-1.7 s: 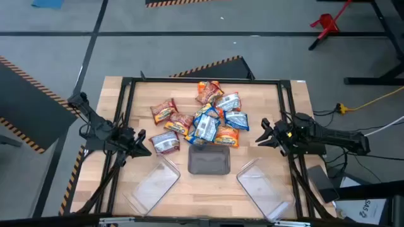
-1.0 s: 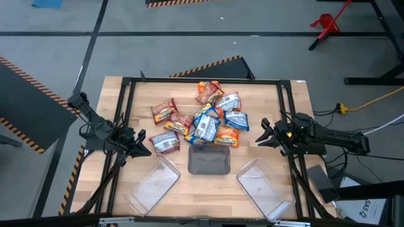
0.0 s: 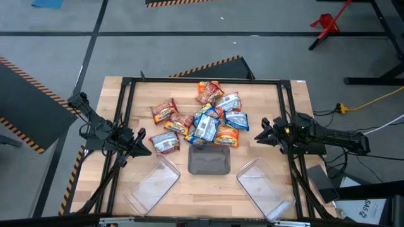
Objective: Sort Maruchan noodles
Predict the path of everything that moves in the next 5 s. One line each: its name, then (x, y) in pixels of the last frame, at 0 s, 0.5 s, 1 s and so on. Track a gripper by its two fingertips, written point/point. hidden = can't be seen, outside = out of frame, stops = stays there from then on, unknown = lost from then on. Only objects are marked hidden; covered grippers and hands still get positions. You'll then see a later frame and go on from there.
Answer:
robot's left gripper: (151, 153)/(151, 154) (151, 129)/(151, 130) (147, 121)/(147, 121) (147, 122)/(147, 125) (148, 120)/(148, 123) (148, 119)/(148, 123) (148, 116)/(149, 119) stops
robot's right gripper: (256, 141)/(255, 139) (256, 116)/(256, 114) (249, 120)/(251, 112) (239, 132)/(241, 118) (240, 122)/(243, 112) (240, 119)/(240, 119) (241, 121)/(241, 121) (245, 134)/(249, 121) (244, 130)/(248, 116) (243, 126)/(246, 117) (243, 120)/(243, 118)

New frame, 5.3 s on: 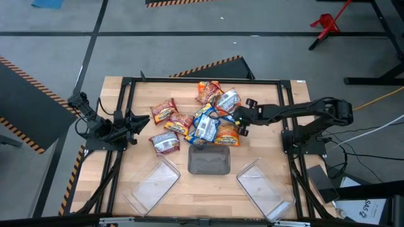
blue noodle packet: (234, 117) (234, 136) (254, 172) (257, 177) (259, 182) (260, 186) (261, 189) (263, 190) stops
robot's right gripper: (239, 117)/(240, 116) (242, 140)/(242, 138) (258, 175)/(259, 173) (266, 181)/(268, 179) (264, 180)/(267, 175) (259, 182)/(265, 173) (262, 194)/(266, 186) (266, 195)/(268, 187) (261, 182)/(264, 174) (234, 131)/(242, 123) (210, 125)/(221, 118)

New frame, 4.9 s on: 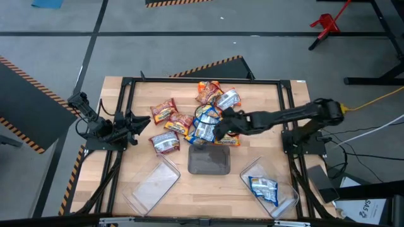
blue noodle packet: (206, 127) (204, 131) (204, 133) (205, 133) (212, 126) (225, 125) (240, 131) (250, 146) (258, 163) (258, 169) (256, 173)
robot's right gripper: (214, 126)/(225, 119) (207, 125)/(217, 120) (207, 130)/(214, 126) (210, 129)/(211, 129) (215, 120)/(215, 120) (226, 118)/(226, 118) (244, 127)/(244, 127) (260, 146)/(260, 146) (267, 162)/(267, 162) (266, 172)/(266, 172) (268, 173)/(268, 173)

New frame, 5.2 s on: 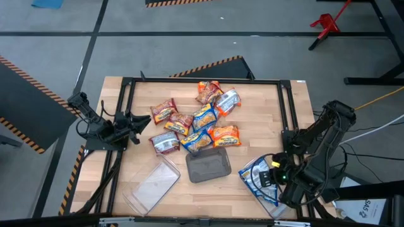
blue and yellow noodle packet: (205, 117) (205, 117) (205, 117) (205, 117) (205, 117) (205, 117) (204, 118) (203, 117) (201, 115) (198, 113) (196, 110)
robot's right gripper: (266, 174)/(266, 174) (269, 176)/(269, 176) (262, 176)/(263, 176) (260, 176)/(267, 173) (240, 140)/(246, 133) (211, 122)/(222, 113) (202, 124)/(212, 117) (206, 120)/(209, 118) (206, 115)/(206, 114) (204, 107)/(204, 107) (199, 112)/(199, 112)

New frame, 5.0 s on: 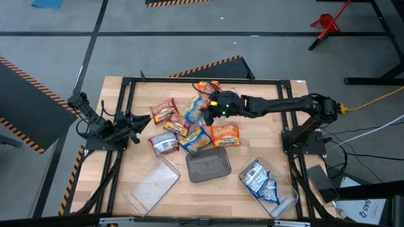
blue and yellow noodle packet: (196, 110) (198, 123) (201, 136) (208, 149) (237, 163) (266, 178) (277, 186) (276, 190) (275, 194) stops
orange and white noodle packet: (198, 112) (200, 118) (202, 123) (204, 127) stops
robot's right gripper: (199, 112)/(199, 112) (200, 115)/(200, 115) (200, 125)/(200, 125) (215, 152)/(215, 152) (261, 169)/(261, 169) (281, 178)/(281, 178) (279, 186)/(279, 186) (277, 188)/(277, 188) (288, 197)/(292, 194) (283, 191)/(286, 188) (282, 196)/(284, 194)

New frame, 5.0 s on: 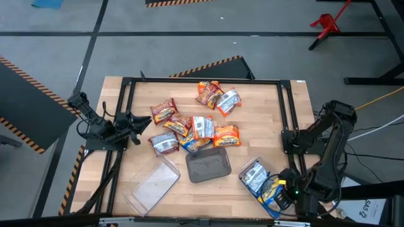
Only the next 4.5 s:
robot's left gripper: (150, 117)/(151, 120) (150, 116)/(151, 119) (150, 117)/(151, 119) (150, 116)/(151, 118) (149, 115)/(151, 118) (149, 115)/(150, 117) (145, 108)/(146, 110) (160, 116)/(162, 119) (175, 115)/(177, 118) (185, 128)/(185, 136)
robot's right gripper: (282, 196)/(284, 194) (271, 192)/(274, 189) (246, 159)/(247, 156) (214, 135)/(214, 125) (202, 139)/(199, 129) (202, 142)/(198, 132) (197, 129)/(194, 118) (205, 119)/(202, 108) (206, 120)/(203, 108) (211, 122)/(208, 110)

